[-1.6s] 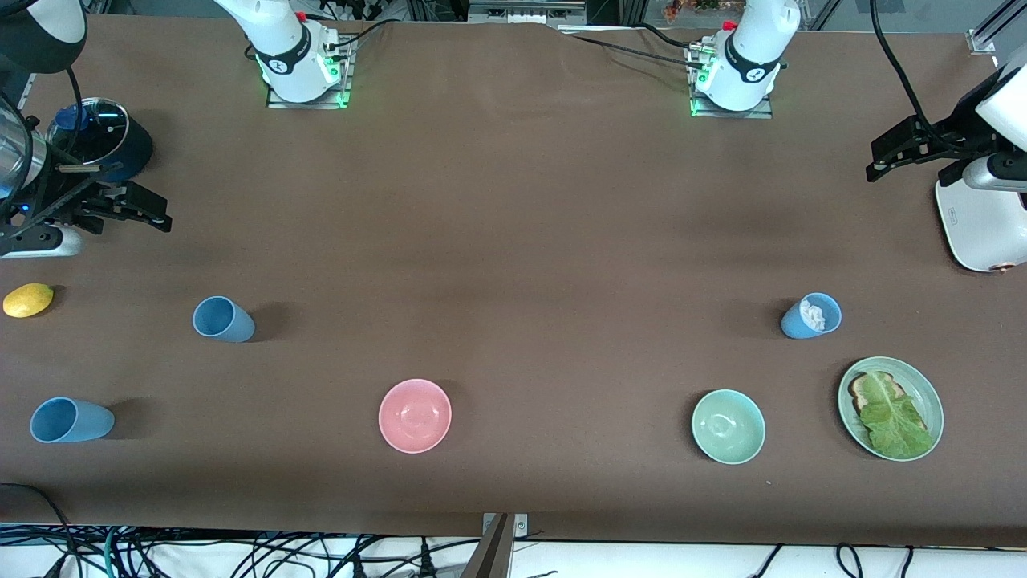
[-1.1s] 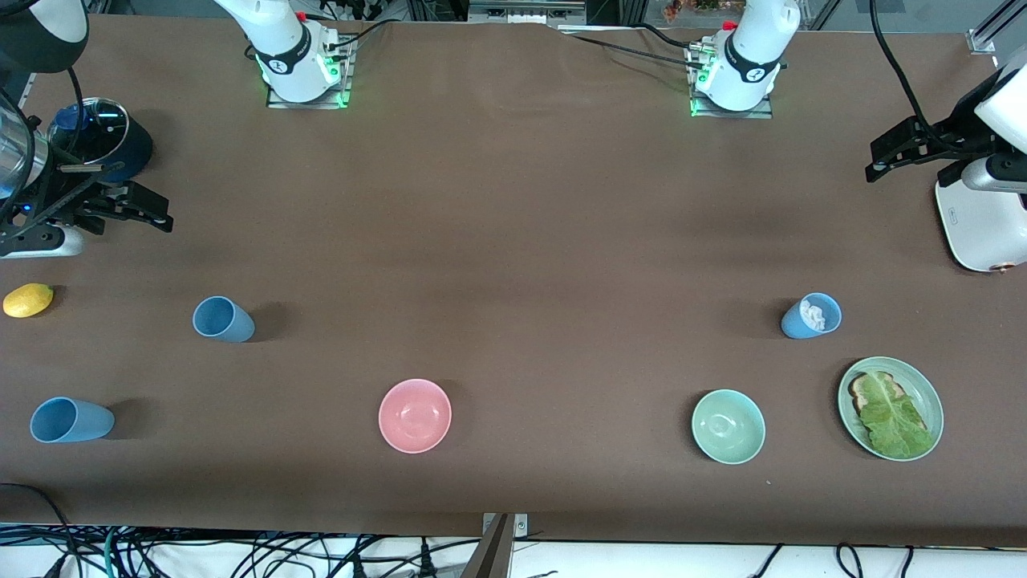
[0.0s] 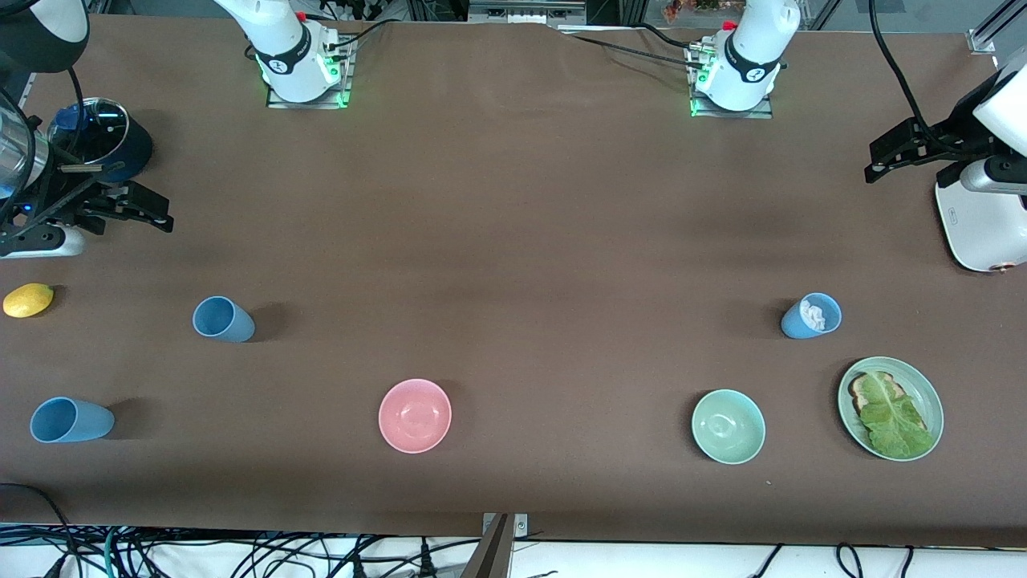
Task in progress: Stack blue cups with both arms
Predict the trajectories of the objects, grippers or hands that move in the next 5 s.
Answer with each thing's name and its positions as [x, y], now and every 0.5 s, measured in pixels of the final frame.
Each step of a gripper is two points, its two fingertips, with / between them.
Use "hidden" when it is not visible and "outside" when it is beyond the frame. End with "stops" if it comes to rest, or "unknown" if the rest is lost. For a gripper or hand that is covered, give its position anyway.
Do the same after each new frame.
robot's left gripper: [869, 176]/[936, 180] [869, 176]/[936, 180] [869, 176]/[936, 180] [869, 176]/[936, 180] [869, 176]/[936, 180] [867, 176]/[934, 180] [862, 181]/[929, 186] [861, 183]/[927, 187] [882, 199]/[945, 205] [889, 243]/[945, 250] [866, 281]/[915, 288]

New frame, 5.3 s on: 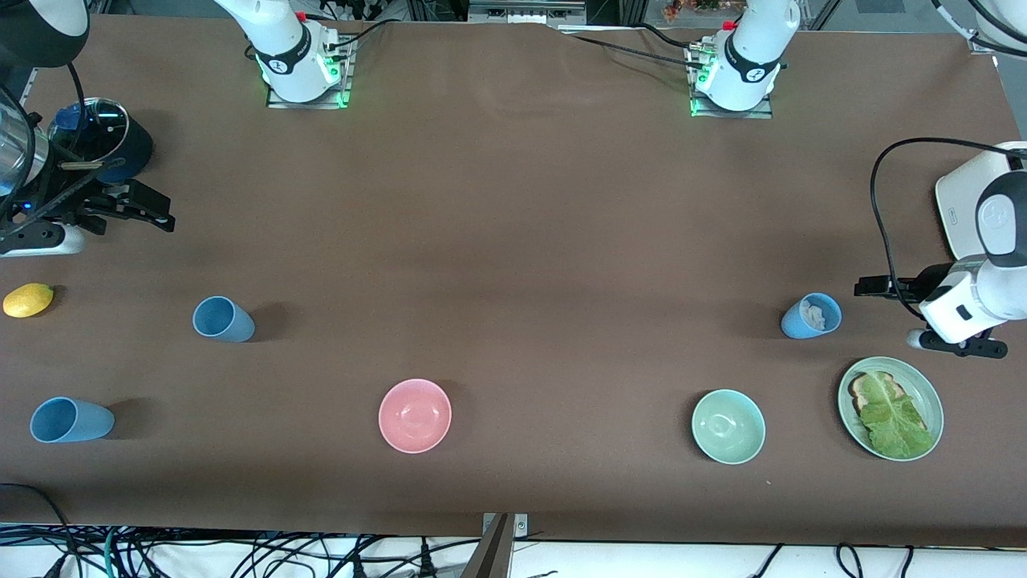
blue cup with crumpled paper: [810, 316] [810, 316] [810, 316] [810, 316] [813, 314] [819, 308] [826, 302] [837, 293] [840, 280] [771, 263] [668, 245]
robot's left gripper: [859, 290]/[908, 297] [841, 311]/[888, 318] [829, 318]/[874, 324] [819, 318]/[863, 325] [815, 319]/[853, 325] [832, 321]/[836, 322] [835, 317]/[837, 318] [866, 296]/[869, 296] [874, 281]/[877, 282] [809, 266]/[813, 266] [686, 232]/[689, 231]

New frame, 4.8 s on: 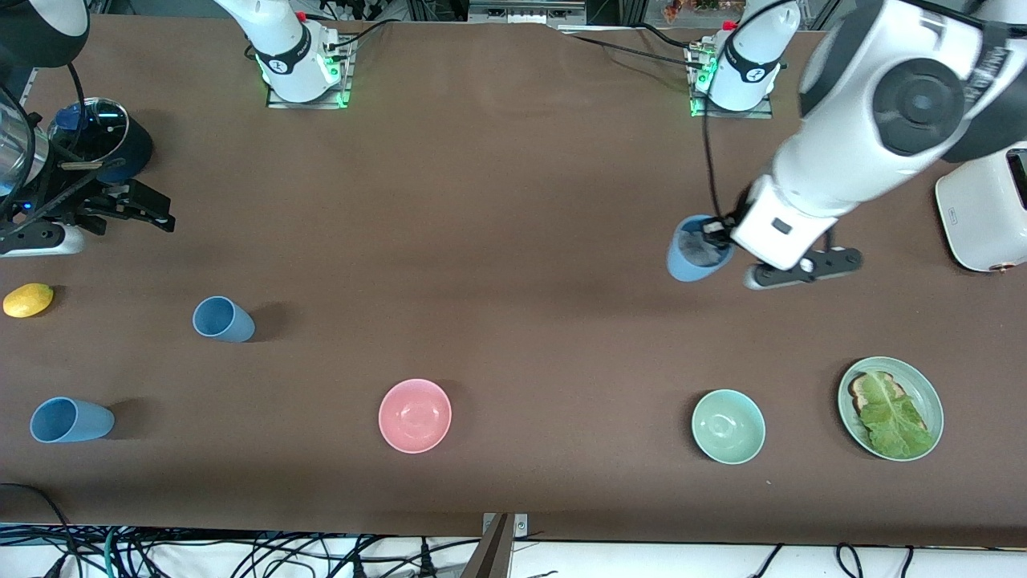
blue cup with crumpled paper: [698, 249] [610, 239] [522, 228] [500, 245] [496, 267] [491, 270] [486, 271] [489, 275] stops
robot's left gripper: [720, 242]/[723, 241] [622, 225]/[625, 224] [537, 212]/[540, 210] [513, 225]/[516, 223] [510, 251]/[512, 250] [496, 251]/[498, 250] [495, 256]/[496, 255] [498, 262]/[500, 261] [496, 265]/[502, 260] [484, 275]/[510, 257] [490, 282]/[526, 265]
robot's right gripper: [106, 229]/[169, 226] [105, 230]/[167, 228] [113, 233]/[174, 231] [128, 244]/[187, 239] [125, 247]/[184, 238] [145, 273]/[190, 264] [151, 294]/[183, 285] [158, 314]/[184, 306] [178, 325]/[201, 317] [191, 325]/[205, 320] [199, 323]/[202, 322]

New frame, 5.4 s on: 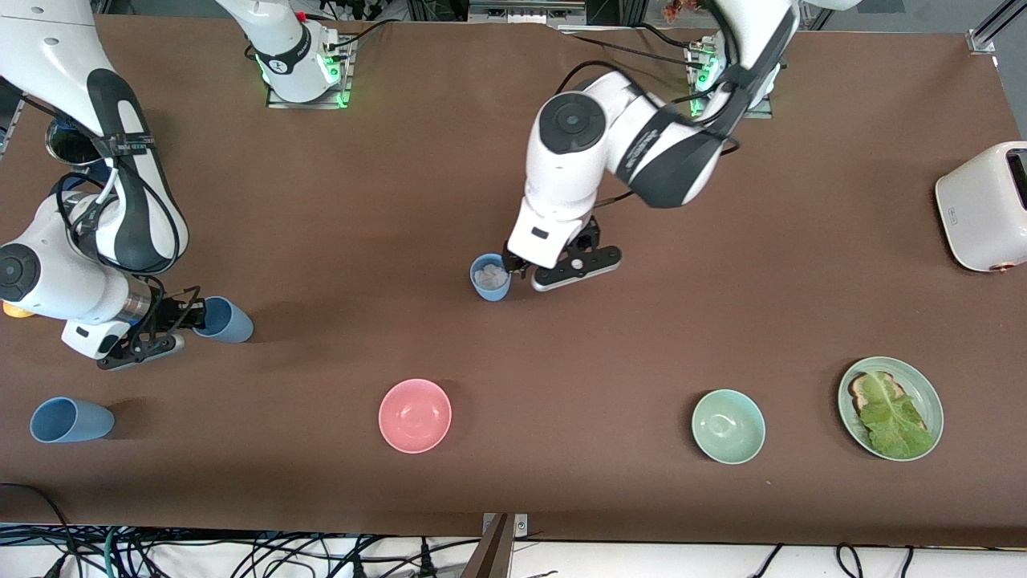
empty blue cup: [223, 320] [223, 305] [288, 285] [373, 265] [435, 257] [479, 261] [490, 265] stops
robot's left gripper: [523, 271]/[572, 256] [562, 257]/[618, 248] [681, 269]/[745, 271] [786, 282]/[856, 289] [893, 266]/[973, 275] [903, 224]/[984, 231] [896, 185]/[973, 192] [894, 163]/[969, 168] [892, 161]/[964, 165] [889, 162]/[959, 165] [884, 161]/[955, 164]
robot's right gripper: [197, 324]/[199, 323] [196, 310]/[199, 309] [261, 289]/[264, 288] [345, 266]/[348, 265] [412, 250]/[415, 250] [465, 256]/[468, 256] [465, 258]/[467, 259] [467, 255]/[470, 255] [445, 257]/[475, 265] [334, 262]/[386, 271] [224, 241]/[280, 244]

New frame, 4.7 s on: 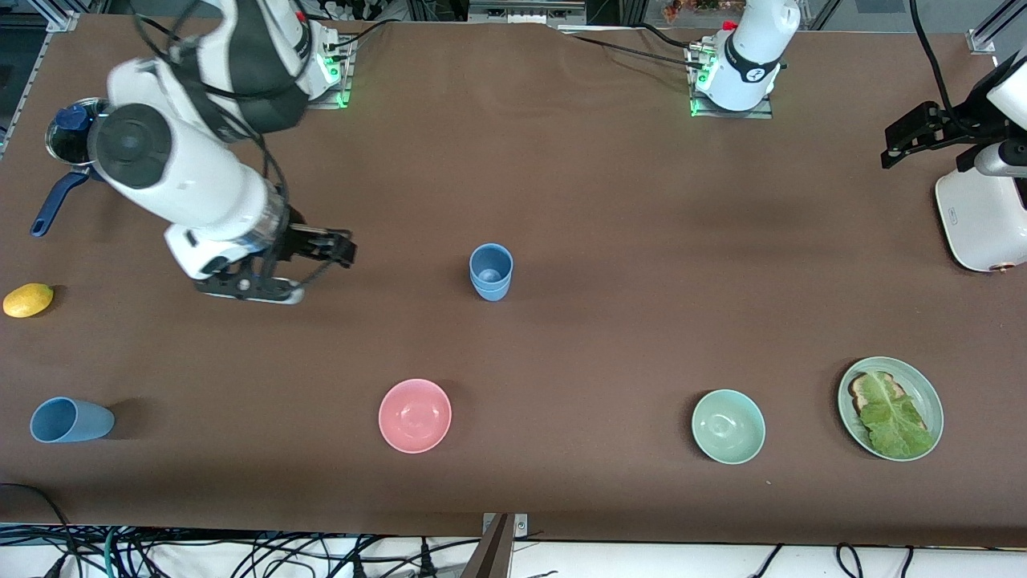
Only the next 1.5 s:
robot's right gripper: [291, 256]/[345, 262] [184, 226]/[241, 228] [130, 192]/[192, 191] [134, 192]/[196, 191]

